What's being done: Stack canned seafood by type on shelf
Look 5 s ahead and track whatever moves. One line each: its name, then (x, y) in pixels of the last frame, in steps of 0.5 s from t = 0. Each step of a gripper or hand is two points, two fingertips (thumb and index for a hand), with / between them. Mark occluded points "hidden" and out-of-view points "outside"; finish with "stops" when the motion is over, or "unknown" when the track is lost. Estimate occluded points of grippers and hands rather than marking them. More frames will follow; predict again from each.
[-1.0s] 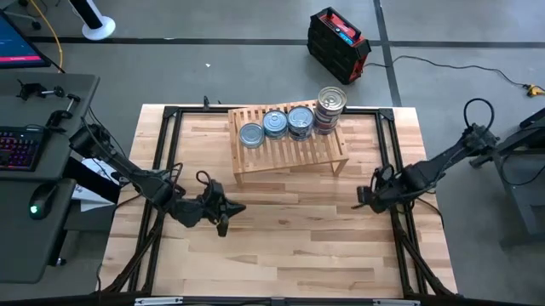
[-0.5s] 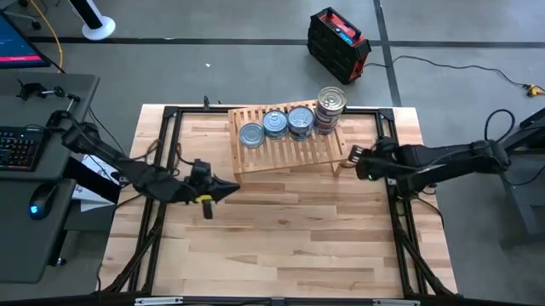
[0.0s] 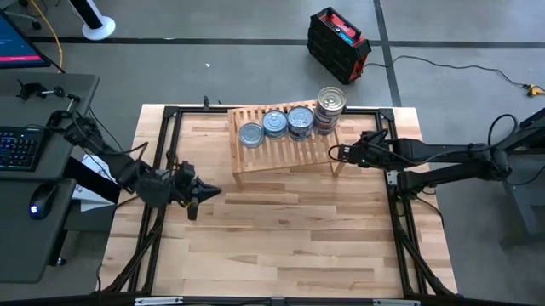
wooden slatted shelf: (288, 140) (284, 140) (280, 140) stops
dark blue can stack: (301, 123) (296, 125) (292, 126) stops
tall gold-topped can stack: (329, 110) (325, 113) (321, 116) stops
robot's left gripper: (222, 190)/(222, 190) (213, 201)/(213, 201) (225, 195)/(225, 195) (228, 176)/(228, 176) (215, 171)/(215, 171) (216, 174)/(216, 174) stops
robot's right gripper: (346, 155)/(346, 155) (338, 165)/(338, 165) (332, 176)/(332, 176) (328, 180)/(328, 180) (327, 191)/(327, 191) (322, 190)/(322, 190) (335, 176)/(335, 176) (335, 180)/(335, 180) (337, 179)/(337, 179) (342, 175)/(342, 175) (341, 176)/(341, 176)

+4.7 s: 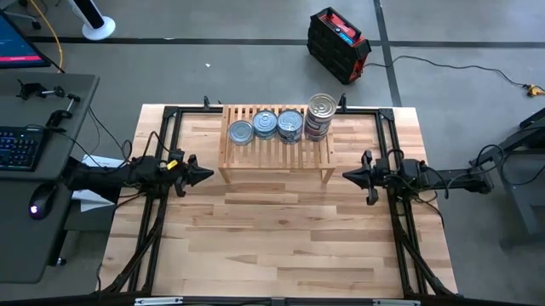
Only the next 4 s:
human hand: outside outside outside outside outside (30, 206)/(47, 207) (36, 184)/(49, 183) stops

